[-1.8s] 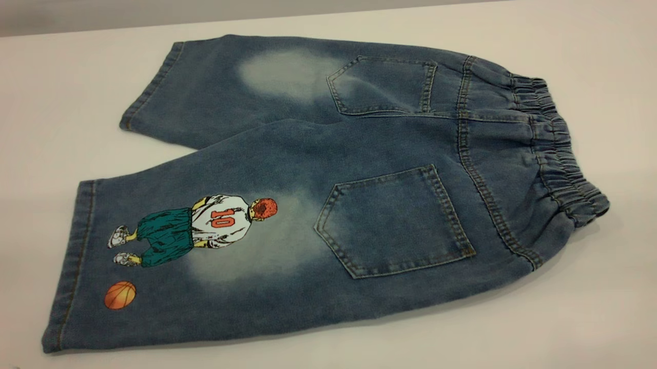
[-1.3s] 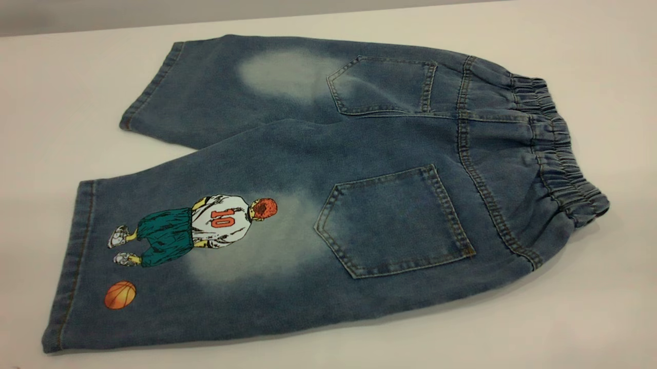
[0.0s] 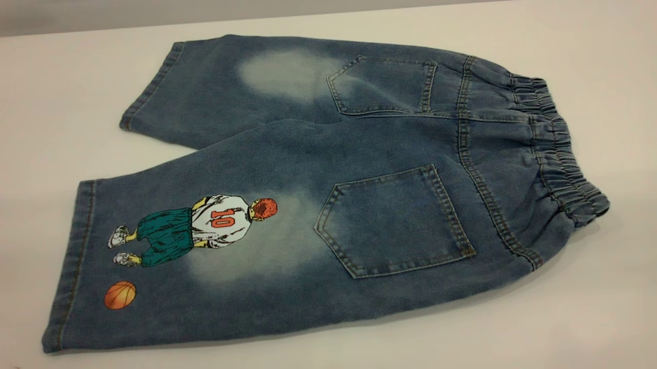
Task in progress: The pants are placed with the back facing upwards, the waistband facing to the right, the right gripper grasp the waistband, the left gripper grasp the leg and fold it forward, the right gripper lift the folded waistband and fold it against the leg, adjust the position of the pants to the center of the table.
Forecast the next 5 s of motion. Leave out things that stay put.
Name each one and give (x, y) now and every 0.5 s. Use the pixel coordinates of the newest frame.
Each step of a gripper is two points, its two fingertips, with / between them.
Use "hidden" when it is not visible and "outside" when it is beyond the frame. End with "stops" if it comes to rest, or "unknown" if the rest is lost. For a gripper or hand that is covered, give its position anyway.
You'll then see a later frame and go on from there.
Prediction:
right gripper: outside outside outside outside outside outside outside (563, 27)/(603, 59) (568, 100)/(618, 138) (568, 168)/(619, 204) (559, 174)/(608, 211)

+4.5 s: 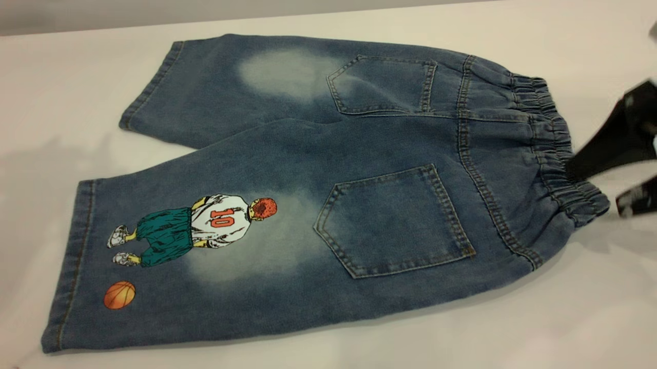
blue denim pants: (316, 187) (316, 187) (316, 187) (316, 187) (314, 187) (312, 186) (311, 183) (325, 179) stops
left gripper: outside outside outside outside outside outside outside (13, 89)/(79, 80) (79, 180)/(140, 187) (100, 259)/(159, 274) (80, 329)/(138, 342)
right gripper: (568, 171)/(619, 207) (559, 174)/(608, 211) (549, 177)/(597, 216) (540, 179)/(586, 220) (549, 186)/(570, 207) (551, 180)/(556, 188) (545, 152)/(551, 159) (574, 124)/(580, 131) stops

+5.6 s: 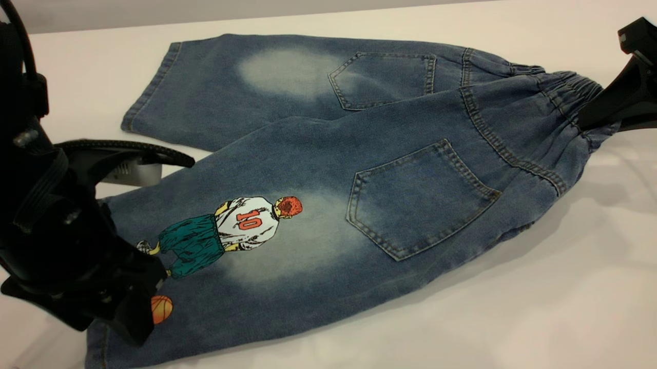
blue denim pants: (327, 179) (327, 179) (327, 179) (327, 179) (327, 177) (336, 161) (344, 119) (344, 87) (333, 62) (330, 58) (328, 55)
left gripper: (82, 329)/(141, 344) (79, 349)/(136, 365) (81, 353)/(135, 367) (110, 356)/(121, 358) (105, 331)/(114, 331) (110, 244)/(119, 244) (145, 113)/(154, 113) (176, 42)/(185, 43) (164, 5)/(174, 6) outside outside
right gripper: (579, 122)/(583, 130) (579, 122)/(583, 130) (579, 122)/(583, 130) (579, 122)/(583, 130) (578, 122)/(582, 130) (571, 102)/(575, 111) (565, 48)/(569, 55) outside outside outside outside

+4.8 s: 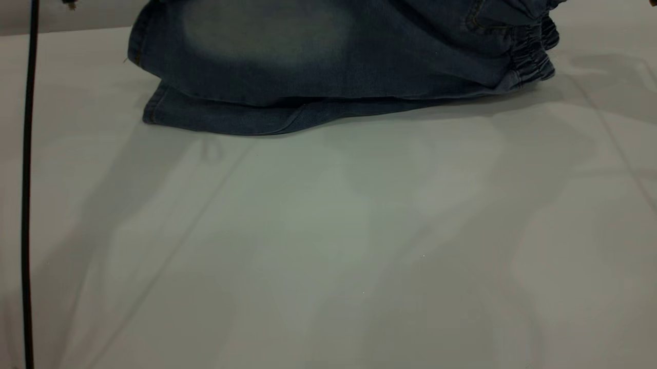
blue denim pants: (328, 55) (328, 55) (328, 54) (326, 55) (321, 57) (322, 60) (322, 66) (322, 66) (322, 66) (323, 65) (316, 66)
left gripper: outside outside (164, 9)/(174, 9) (165, 12)/(175, 11) (166, 11)/(176, 10) (159, 7)/(181, 9) (147, 1)/(191, 8) outside outside outside outside
right gripper: outside outside outside outside outside outside (546, 0)/(562, 16) (540, 12)/(555, 54) (510, 26)/(523, 73) (487, 19)/(500, 66) (475, 32)/(483, 49)

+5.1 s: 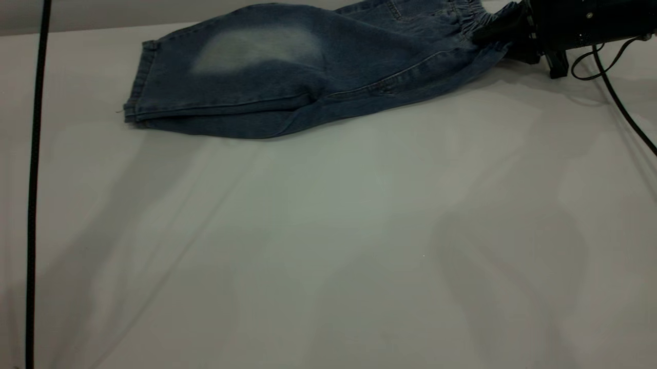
blue denim pants: (314, 67) (311, 68) (307, 68) (303, 67) (288, 67) (272, 69) (269, 71) (269, 71) (269, 71) (256, 72) (247, 73)
left gripper: outside outside (285, 10)/(326, 24) (305, 54)/(342, 66) (305, 59)/(342, 72) (299, 60)/(336, 75) (271, 30)/(310, 47) (233, 24)/(273, 37) (217, 68)/(256, 81) (218, 73)/(256, 85) (218, 74)/(256, 87)
right gripper: (471, 37)/(478, 45) (467, 17)/(474, 23) (460, 0)/(466, 4) (437, 0)/(443, 5) (431, 0)/(437, 3) outside outside outside outside outside outside

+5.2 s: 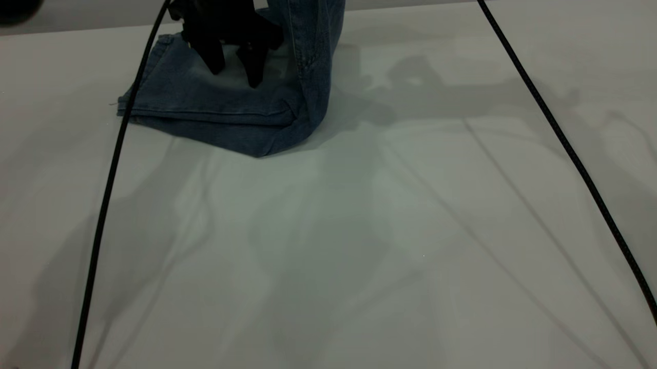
blue denim pants: (244, 74) (243, 76) (242, 78) (239, 81) (237, 82) stops
right gripper: outside outside outside outside (200, 1)/(217, 14) (172, 3)/(213, 33) (167, 2)/(213, 30) (181, 0)/(218, 10) outside outside outside

